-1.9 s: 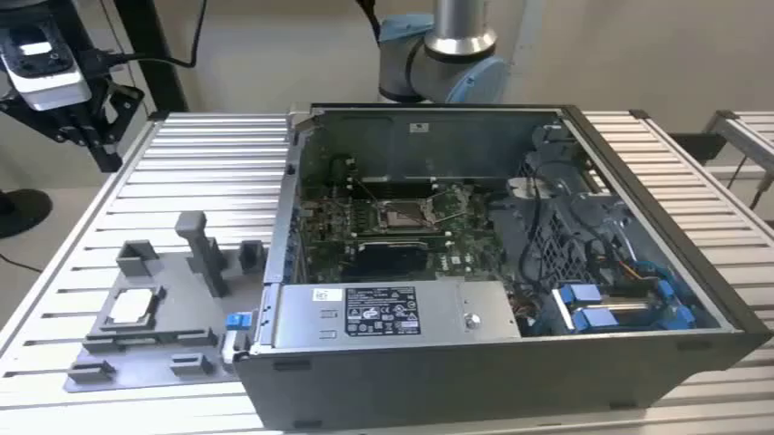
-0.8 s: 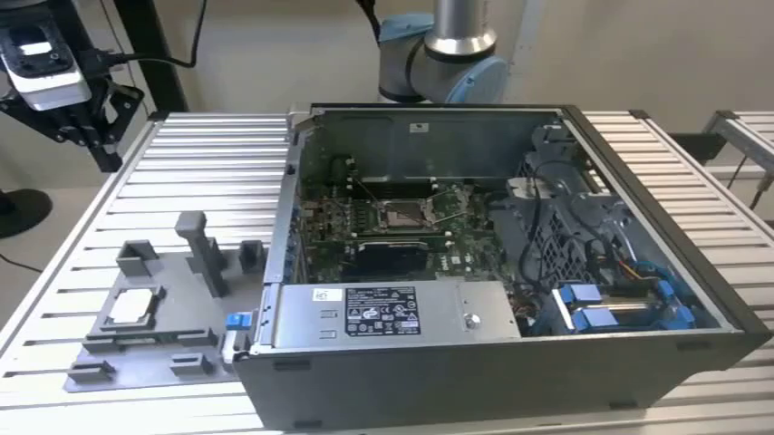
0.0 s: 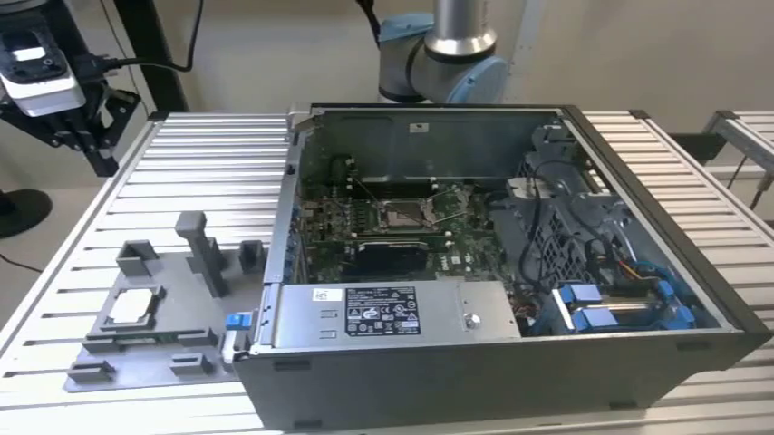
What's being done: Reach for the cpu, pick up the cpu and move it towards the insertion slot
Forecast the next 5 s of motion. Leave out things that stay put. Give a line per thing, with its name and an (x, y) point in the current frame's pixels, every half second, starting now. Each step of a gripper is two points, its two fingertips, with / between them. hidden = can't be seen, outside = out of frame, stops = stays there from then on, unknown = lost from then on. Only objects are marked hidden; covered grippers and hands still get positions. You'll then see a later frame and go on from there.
black two-finger gripper: (103, 175)/(112, 174) (101, 179)/(111, 178) (99, 183)/(110, 182) (97, 187)/(108, 186) (86, 187)/(115, 186) (69, 185)/(127, 183) (64, 185)/(131, 184) (67, 188)/(130, 187) (71, 190)/(128, 189) (73, 196)/(130, 194) (75, 201)/(131, 199)

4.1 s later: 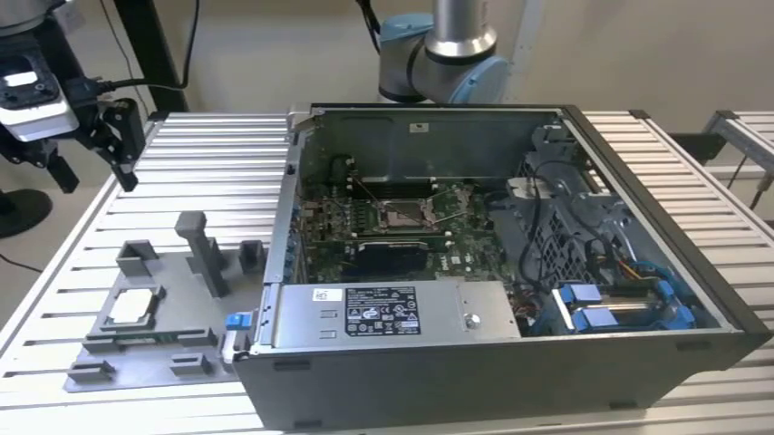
black two-finger gripper: (71, 191)/(128, 190) (73, 197)/(130, 195) (76, 202)/(132, 201) (78, 208)/(134, 206) (80, 214)/(135, 211) (81, 216)/(136, 214) (82, 219)/(137, 217) (83, 222)/(137, 220) (84, 224)/(138, 223) (86, 227)/(139, 225) (87, 230)/(141, 228)

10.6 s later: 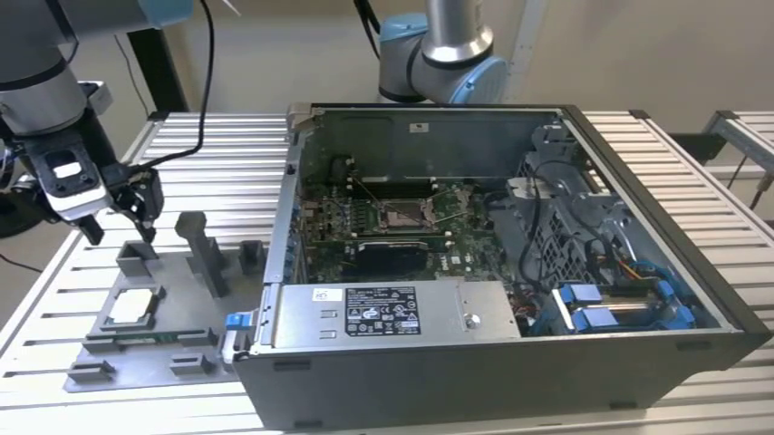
black two-finger gripper: (97, 244)/(148, 242) (97, 248)/(148, 245) (97, 252)/(148, 250) (96, 258)/(148, 256) (96, 264)/(148, 261) (96, 269)/(148, 266) (96, 270)/(148, 267) (97, 271)/(149, 268) (97, 276)/(149, 273) (98, 282)/(149, 279) (99, 288)/(149, 286)

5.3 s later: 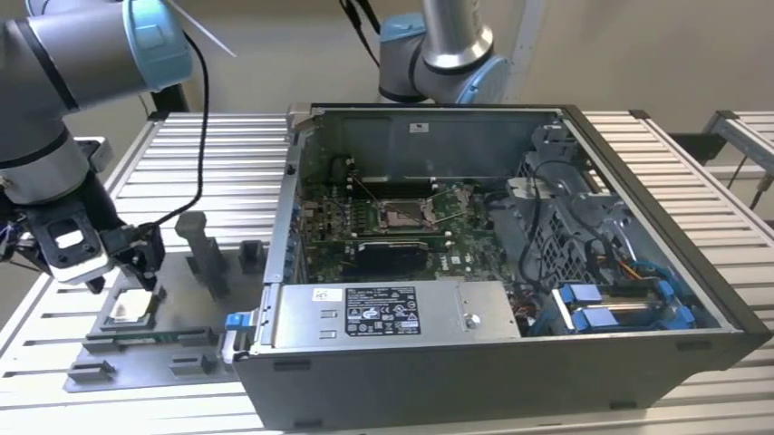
black two-finger gripper: (99, 292)/(149, 290) (99, 300)/(149, 296) (98, 306)/(149, 303) (99, 309)/(150, 306) (101, 311)/(150, 308) (102, 311)/(151, 309) (103, 312)/(152, 310) stops

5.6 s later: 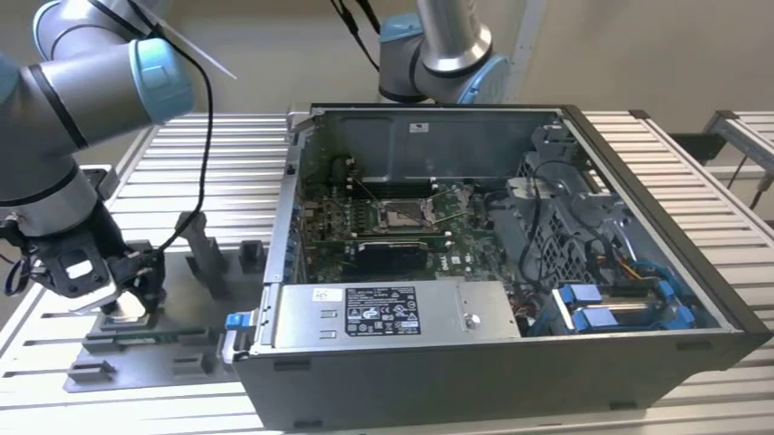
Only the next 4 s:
silver square CPU: (129, 307) (122, 296) (115, 286) (109, 278) (99, 266) (90, 255) (80, 242) (69, 228) (60, 217)
black two-finger gripper: (110, 313)/(149, 311) (102, 303)/(142, 301) (95, 292)/(136, 291) (88, 284)/(130, 283) (79, 275)/(122, 273) (70, 263)/(114, 261) (59, 249)/(105, 247) (48, 235)/(95, 233) (39, 224)/(87, 222)

